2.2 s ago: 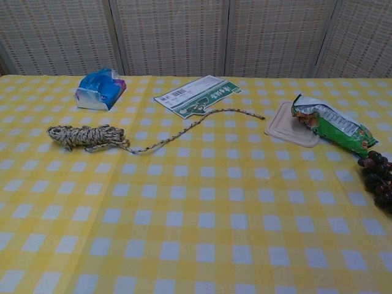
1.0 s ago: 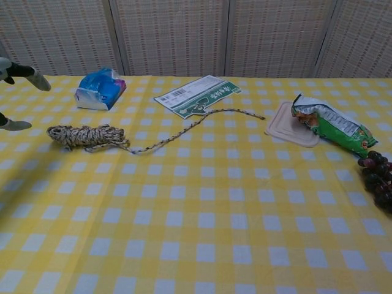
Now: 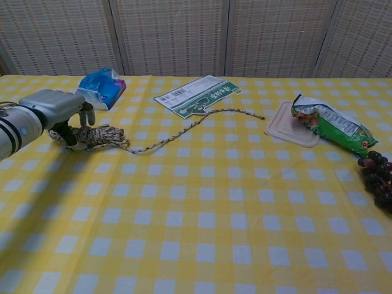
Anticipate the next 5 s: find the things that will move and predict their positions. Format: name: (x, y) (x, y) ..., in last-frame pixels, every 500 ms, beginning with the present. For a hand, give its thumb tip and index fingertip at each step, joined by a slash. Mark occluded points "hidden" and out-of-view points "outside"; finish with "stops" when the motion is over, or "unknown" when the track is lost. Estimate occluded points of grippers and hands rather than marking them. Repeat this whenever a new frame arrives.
bundle of speckled rope: (105, 135) (107, 135) (106, 134) (99, 113) (83, 75) (63, 58) (58, 63) (57, 73) (58, 64) (55, 62) (51, 63)
left robot hand: (86, 146)/(92, 124) (91, 148)/(90, 130) (97, 142)/(89, 125) (95, 113)/(80, 94) (80, 71)/(63, 45) (64, 56)/(45, 25) (59, 61)/(39, 30) (55, 72)/(35, 42) (59, 63)/(37, 31) (55, 61)/(32, 27) (50, 62)/(27, 29)
right robot hand: outside outside outside outside outside (325, 62)/(296, 56) (278, 83)/(254, 76) (219, 108)/(201, 102) (210, 112)/(190, 104) (208, 121)/(186, 114) (208, 127)/(186, 121)

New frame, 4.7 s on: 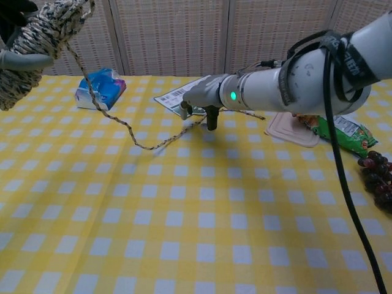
bundle of speckled rope: (53, 62) (49, 63) (52, 68) (55, 70) (51, 69) (43, 66) (42, 66) (42, 66) (39, 66) (36, 61) (36, 31)
left robot hand: (53, 61)/(29, 27) (48, 63)/(26, 30) (52, 68)/(29, 35) (56, 70)/(33, 37) (51, 68)/(29, 35) (43, 66)/(20, 33) (40, 67)/(17, 34) (40, 67)/(17, 34) (38, 67)/(15, 35) (35, 63)/(12, 31) (30, 25)/(9, 1)
right robot hand: (207, 126)/(184, 118) (208, 129)/(187, 123) (219, 133)/(195, 129) (221, 128)/(207, 122) (217, 129)/(205, 123) (214, 133)/(207, 127) (213, 134)/(209, 129) (212, 133)/(209, 128) (209, 132)/(207, 127) (209, 132)/(206, 129) (206, 107)/(204, 103)

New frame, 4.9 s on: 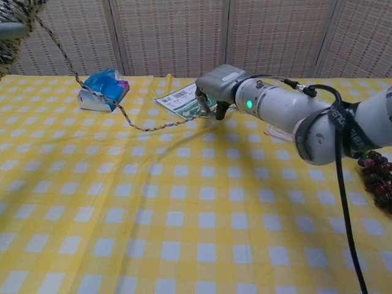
bundle of speckled rope: (34, 32) (47, 29) (80, 44) (118, 43) (134, 23) (115, 10) (88, 6) (72, 9) (65, 14) (72, 23) (89, 37)
left robot hand: (28, 29)/(6, 1) (42, 10)/(22, 0) (84, 41)/(65, 22) (130, 43)/(110, 19) (150, 15)/(129, 5) outside outside outside outside (73, 19)/(58, 5) (95, 47)/(81, 16)
right robot hand: (208, 115)/(206, 112) (197, 72)/(194, 69) outside outside outside outside (191, 27)/(188, 23) (194, 65)/(191, 62) (187, 77)/(184, 74) (173, 72)/(169, 69) outside

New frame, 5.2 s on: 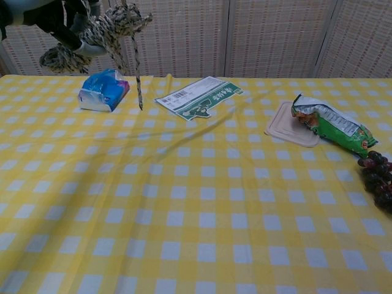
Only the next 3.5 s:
bundle of speckled rope: (98, 40) (113, 28) (85, 7) (73, 4) (63, 10) (51, 20) (39, 25) (34, 24)
left robot hand: (105, 51)/(93, 18) (124, 34)/(107, 1) (98, 2)/(82, 0) outside (75, 4)/(59, 0) (65, 14)/(48, 0) (50, 23)/(32, 0) (42, 22)/(24, 0)
right robot hand: outside outside outside (164, 32)/(161, 29) (194, 48)/(180, 10) (288, 56)/(262, 0) (374, 60)/(337, 0) outside

